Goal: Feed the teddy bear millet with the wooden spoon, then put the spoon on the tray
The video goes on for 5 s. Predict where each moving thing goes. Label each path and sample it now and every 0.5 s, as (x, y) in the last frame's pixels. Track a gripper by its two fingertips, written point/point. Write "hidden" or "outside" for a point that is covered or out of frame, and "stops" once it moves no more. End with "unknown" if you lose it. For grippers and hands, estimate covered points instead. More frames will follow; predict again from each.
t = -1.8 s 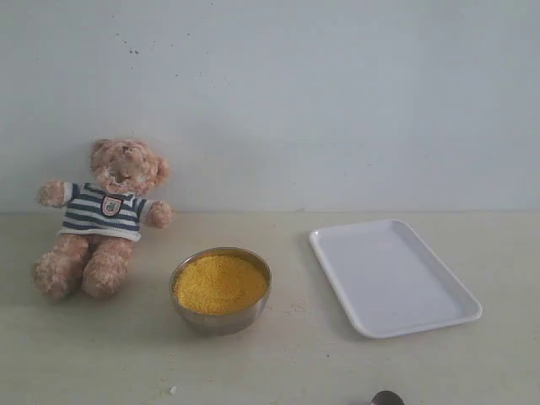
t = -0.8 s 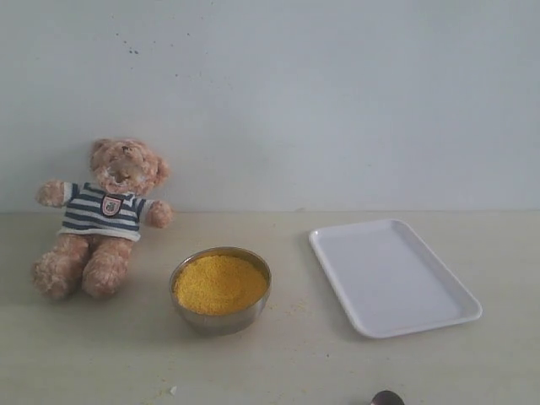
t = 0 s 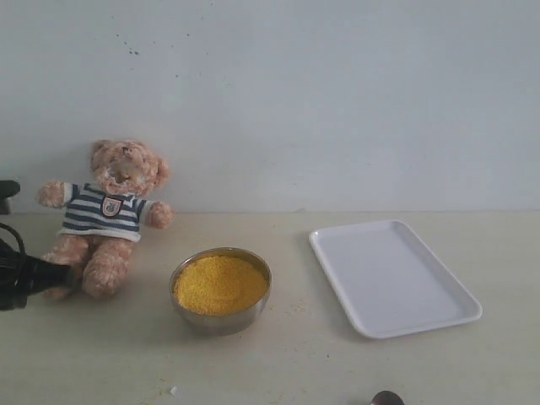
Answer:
teddy bear in striped shirt: (101, 218) (101, 218) (102, 217) (104, 217) (110, 216) (109, 211) (94, 205) (98, 197) (90, 208) (78, 257) (79, 302)
robot's left gripper: (22, 293)/(26, 293) (21, 230)/(24, 229) (23, 197)/(59, 198) (58, 208)/(105, 214) (88, 202)/(129, 210) (128, 209)/(148, 213) (103, 202)/(120, 202) (116, 214)/(128, 199) (107, 197)/(124, 174) (83, 269)/(98, 238) (39, 302)/(68, 286)

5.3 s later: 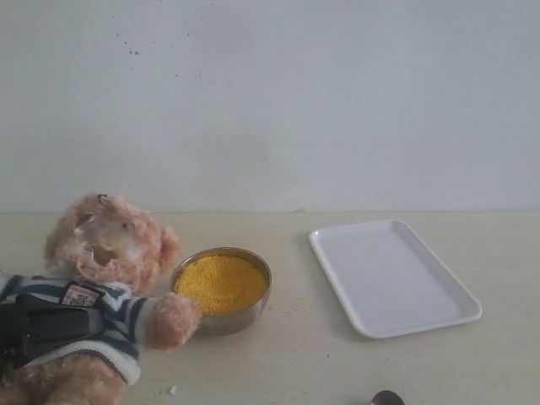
teddy bear in striped shirt: (89, 309) (108, 324) (101, 294) (101, 289) (101, 289) (101, 289) (101, 289) (101, 289) (98, 289) (82, 284) (66, 280)
dark wooden spoon: (387, 400) (387, 400) (387, 400) (387, 400) hidden hidden hidden (345, 398) (344, 394) (340, 348) (310, 226)
robot's left gripper: (82, 331)/(105, 318) (113, 356)/(129, 339) (121, 309)/(132, 282) (121, 305)/(132, 278) (121, 305)/(132, 278) (121, 305)/(132, 278) (121, 305)/(132, 278) (121, 305)/(132, 278) (121, 305)/(132, 278) (92, 297)/(102, 269) (73, 297)/(85, 269)
robot's right gripper: outside outside outside (457, 356)/(457, 355) outside outside outside outside outside outside (347, 245)/(354, 230)

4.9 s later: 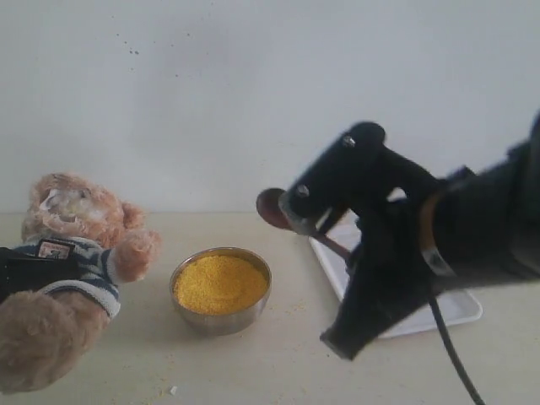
teddy bear in striped shirt: (66, 278) (64, 286) (62, 290) (62, 289) (62, 289) (62, 289) (62, 289) (70, 307) (79, 319) (96, 329) (98, 332)
dark wooden spoon: (314, 234) (286, 227) (260, 266) (256, 289) (254, 296) (252, 302) (258, 283) (262, 259) (264, 256) (206, 266) (176, 270)
robot's left gripper: (73, 297)/(85, 269) (65, 305)/(81, 279) (62, 296)/(81, 280) (61, 296)/(80, 281) (62, 295)/(81, 281) (62, 295)/(81, 280) (62, 295)/(81, 280) (66, 323)/(84, 300) (73, 356)/(89, 325) (100, 372)/(114, 340) (98, 373)/(113, 343)
robot's right gripper: (357, 279)/(367, 266) (308, 230)/(309, 216) (283, 279)/(282, 267) (279, 307)/(283, 295) (270, 305)/(275, 294) (272, 315)/(276, 304) (281, 300)/(289, 294) (273, 267)/(282, 262) (278, 272)/(287, 267) (220, 286)/(228, 277) (202, 296)/(211, 286)

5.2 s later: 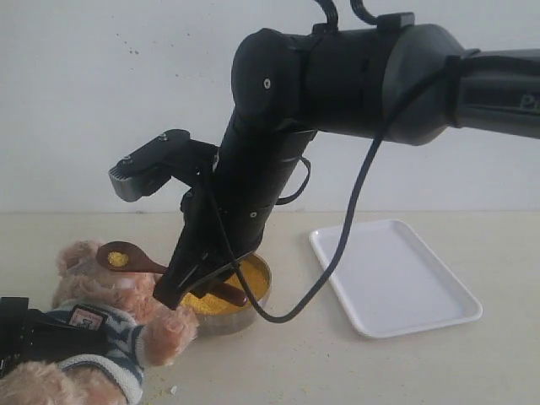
teddy bear in striped shirt: (97, 332) (95, 333) (95, 332) (94, 329) (94, 327) (93, 325) (91, 323) (85, 315) (80, 314) (74, 313) (80, 314)
dark wooden spoon: (167, 271) (166, 251) (157, 251) (169, 260) (186, 245) (204, 230) (237, 220) (289, 238) (277, 249) (264, 234) (257, 238)
robot's left gripper: (97, 374)/(113, 344) (94, 375)/(111, 345) (96, 373)/(112, 342) (98, 370)/(113, 339) (98, 370)/(113, 339) (98, 369)/(113, 338) (94, 359)/(110, 327) (86, 341)/(104, 312) (84, 338)/(103, 310) (66, 343)/(90, 317) (87, 343)/(107, 318)
robot's right gripper: (192, 294)/(200, 284) (195, 273)/(202, 260) (192, 260)/(195, 244) (189, 272)/(189, 256) (190, 249)/(190, 233) (183, 241)/(181, 225) (273, 237)/(275, 223) (324, 239)/(326, 227) (297, 254)/(298, 243) (290, 244)/(291, 233) (283, 247)/(283, 236)

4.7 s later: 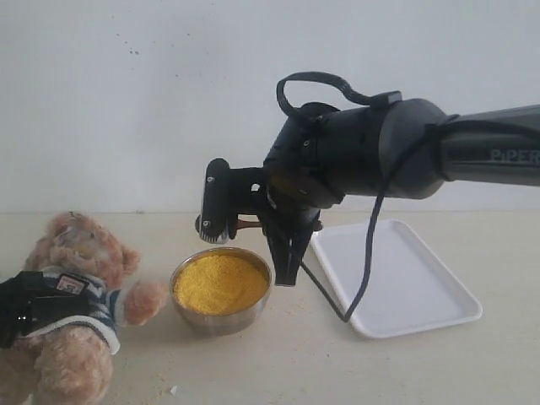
teddy bear in striped shirt: (73, 309) (84, 318) (85, 316) (91, 325) (97, 334) (100, 340) stops
dark wooden spoon: (255, 224) (258, 246) (260, 279) (266, 276) (272, 273) (272, 273) (203, 273) (162, 273) hidden hidden hidden
robot's left gripper: (67, 328)/(91, 305) (89, 342)/(108, 317) (91, 339)/(110, 314) (91, 339)/(110, 314) (97, 342)/(114, 316) (103, 380)/(119, 347) stops
robot's right gripper: (282, 234)/(282, 222) (282, 254)/(282, 242) (286, 287)/(286, 276) (283, 304)/(285, 292) (281, 280)/(285, 269) (292, 295)/(298, 286) (230, 294)/(237, 284) (180, 307)/(185, 294) (192, 278)/(194, 264) (193, 260)/(193, 246) (190, 246)/(188, 232)

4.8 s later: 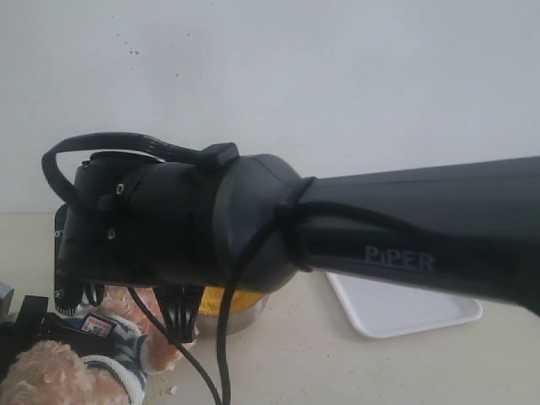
teddy bear in striped shirt: (100, 343) (100, 343) (100, 342) (100, 337) (99, 332) (97, 324) (92, 316) (85, 315) (78, 312) (71, 309) (72, 308)
dark wooden spoon: hidden hidden (165, 252) (295, 253) (320, 247) (315, 239) (296, 217) (259, 248) (266, 276) (259, 297) (257, 304)
robot's left gripper: (103, 382)/(119, 350) (103, 382)/(119, 349) (103, 381)/(119, 349) (104, 376)/(119, 344) (104, 372)/(120, 340) (111, 353)/(123, 321) (111, 337)/(121, 305) (102, 336)/(116, 304) (78, 334)/(96, 306) stops
robot's right gripper: (195, 258)/(195, 244) (202, 257)/(200, 243) (195, 253)/(197, 239) (318, 273)/(324, 261) (348, 268)/(355, 257) (334, 276)/(345, 268) (329, 222)/(337, 212) (272, 264)/(273, 251) (290, 277)/(291, 265) (283, 309)/(283, 296) (281, 314)/(282, 301)

